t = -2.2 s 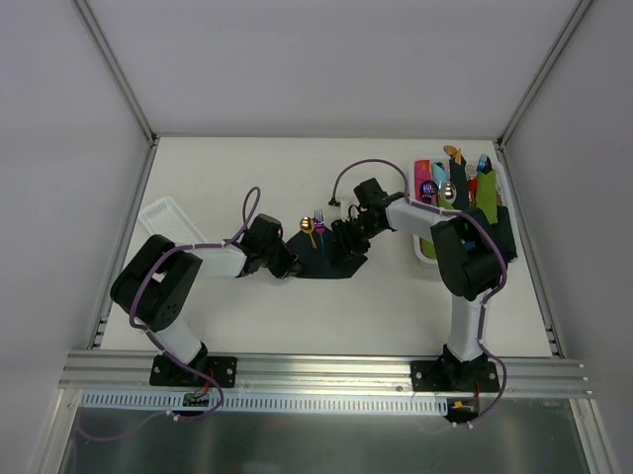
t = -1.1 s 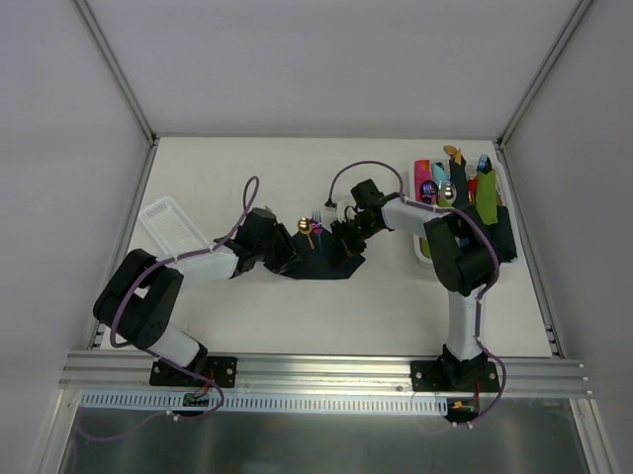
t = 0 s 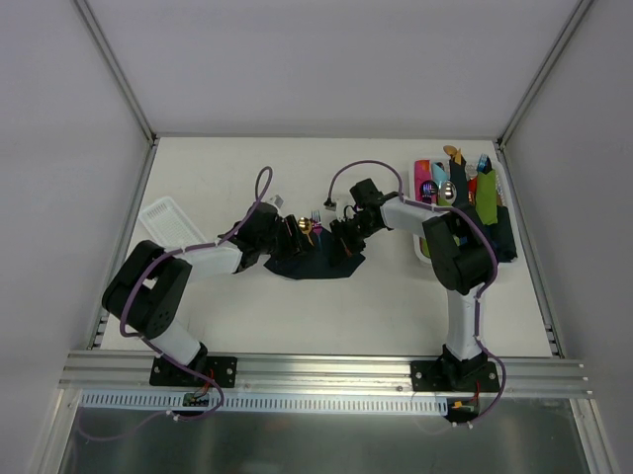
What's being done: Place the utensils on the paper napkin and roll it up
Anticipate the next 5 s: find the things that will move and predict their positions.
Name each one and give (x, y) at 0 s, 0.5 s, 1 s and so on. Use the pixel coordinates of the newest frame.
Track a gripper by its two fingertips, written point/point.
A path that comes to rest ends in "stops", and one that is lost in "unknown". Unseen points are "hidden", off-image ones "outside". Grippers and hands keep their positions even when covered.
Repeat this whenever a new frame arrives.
dark navy napkin: (315, 254) (315, 253) (315, 253) (315, 253) (315, 252) (315, 252) (315, 252) (314, 251) (311, 251) (305, 252) (303, 253)
robot's right gripper: (331, 264)/(331, 264) (331, 264)/(331, 264) (330, 264)/(330, 264) (331, 264)/(331, 264) (331, 264)/(332, 264) (352, 245)/(362, 243) (348, 253)/(361, 253) (342, 251)/(349, 254) (342, 248)/(342, 248) (321, 247)/(321, 247) (308, 257)/(308, 257)

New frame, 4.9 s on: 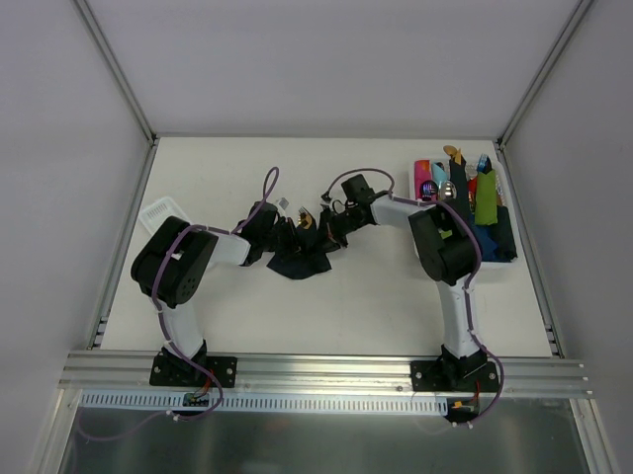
gold spoon: (310, 237) (310, 238) (310, 238) (310, 238) (313, 240) (320, 240) (320, 240) (317, 243) (317, 245) (318, 246) (328, 251)
iridescent purple fork: (312, 234) (312, 234) (312, 234) (312, 234) (315, 236) (323, 235) (322, 236) (317, 239) (317, 241) (318, 242) (330, 245)
robot's left gripper: (313, 252)/(313, 252) (310, 253)/(312, 252) (291, 239)/(296, 236) (306, 245)/(308, 244) (308, 255)/(308, 255) (311, 253)/(312, 252) (311, 253)/(311, 252) (311, 258)/(312, 257) stops
robot's right gripper: (308, 255)/(308, 255) (308, 259)/(312, 262) (303, 254)/(313, 262) (305, 255)/(312, 262) (310, 259)/(316, 265) (323, 257)/(324, 257) (323, 271)/(323, 271) (325, 284)/(325, 284) (331, 255)/(332, 255) (338, 260)/(344, 261) (334, 280)/(336, 281)

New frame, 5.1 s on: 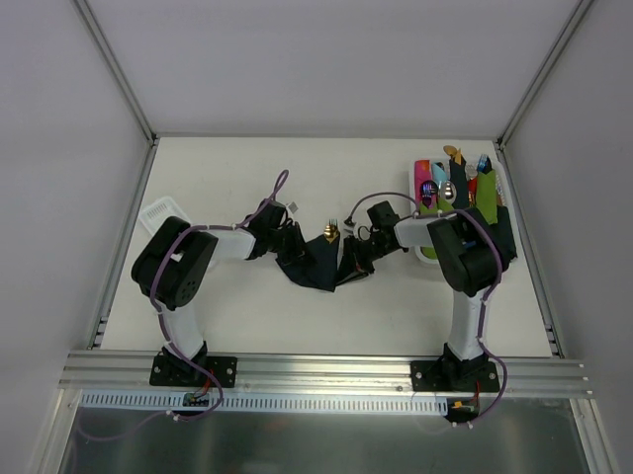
robot's left gripper: (314, 262)/(315, 261) (315, 262)/(315, 262) (315, 262)/(316, 262) (312, 261)/(314, 260) (312, 266)/(314, 265) (319, 277)/(320, 277) stops
robot's right gripper: (334, 282)/(336, 283) (339, 255)/(341, 256) (322, 259)/(324, 259) (321, 258)/(322, 258) (321, 257)/(322, 257) (321, 257)/(322, 257) (320, 248)/(333, 248) (326, 260)/(326, 260) (326, 262)/(326, 262) (333, 245)/(333, 245) (330, 245)/(331, 245)

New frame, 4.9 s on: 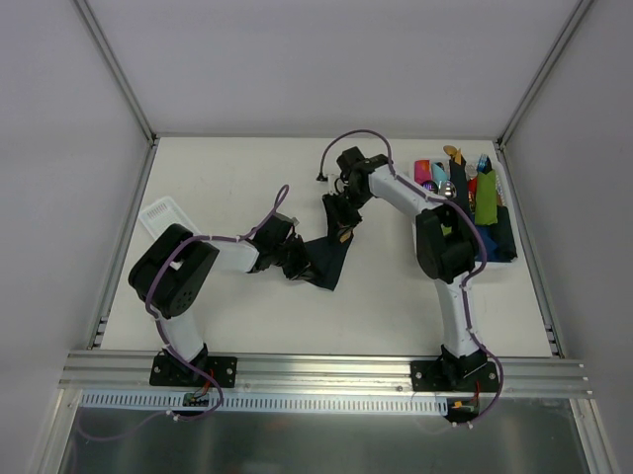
dark navy napkin: (320, 261) (317, 259) (308, 256) (298, 252) (298, 252) (297, 252) (298, 253) (298, 254) (299, 254) (303, 254) (309, 255)
gold spoon: (338, 251) (334, 249) (326, 245) (316, 240) (315, 242) stops
robot's left gripper: (320, 277)/(320, 276) (318, 276)/(318, 276) (303, 270)/(304, 269) (299, 268)/(300, 268) (298, 267)/(299, 267) (266, 259)/(277, 251) (260, 253)/(270, 244) (277, 243)/(284, 235) (278, 247)/(280, 245) (281, 243)/(281, 242) (304, 245)/(305, 244)
robot's right gripper: (330, 242)/(331, 242) (333, 259)/(337, 261) (321, 239)/(325, 242) (308, 240)/(310, 241) (311, 244)/(311, 244) stops

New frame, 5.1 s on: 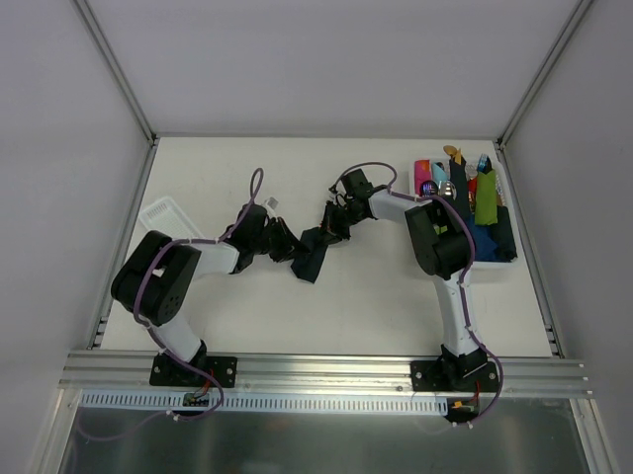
robot's left gripper: (308, 250)/(309, 249) (306, 259)/(307, 259) (308, 258)/(309, 257) (308, 258)/(309, 257) (308, 258)/(309, 257) (305, 256)/(306, 256) (317, 253)/(318, 253) (323, 259)/(323, 258) (322, 257)/(324, 253) (300, 244)/(312, 238) (288, 258)/(296, 254)
robot's right gripper: (313, 246)/(313, 246) (314, 246)/(314, 246) (317, 234)/(320, 235) (322, 250)/(324, 251) (320, 253)/(321, 254) stops

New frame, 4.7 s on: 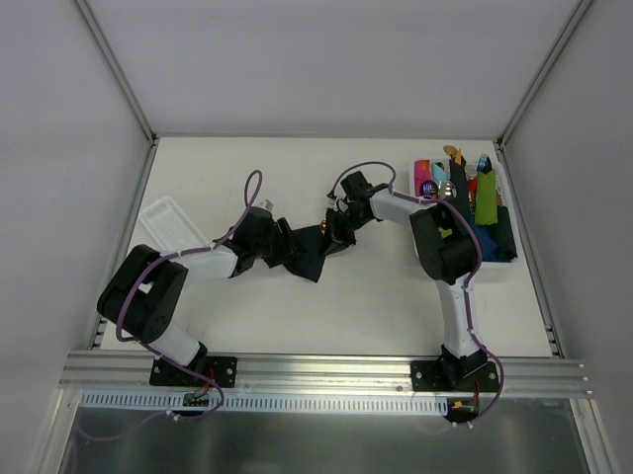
dark navy napkin: (302, 253) (302, 253) (308, 253) (313, 252) (318, 252) (322, 251) (326, 250) stops
robot's left gripper: (293, 256)/(305, 250) (289, 254)/(292, 252) (300, 247)/(301, 246) (318, 253)/(318, 252) (323, 263)/(324, 263) (327, 263)/(327, 263) (330, 263)/(335, 260) (330, 264)/(337, 260) (327, 265)/(335, 261) (326, 258)/(330, 256) (325, 269)/(326, 269)
robot's right gripper: (320, 256)/(321, 256) (320, 256)/(321, 256) (320, 256)/(320, 256) (321, 256)/(321, 256) (321, 256)/(321, 256) (331, 248)/(337, 250) (335, 232)/(345, 236) (332, 242)/(341, 244) (337, 252)/(338, 253) stops

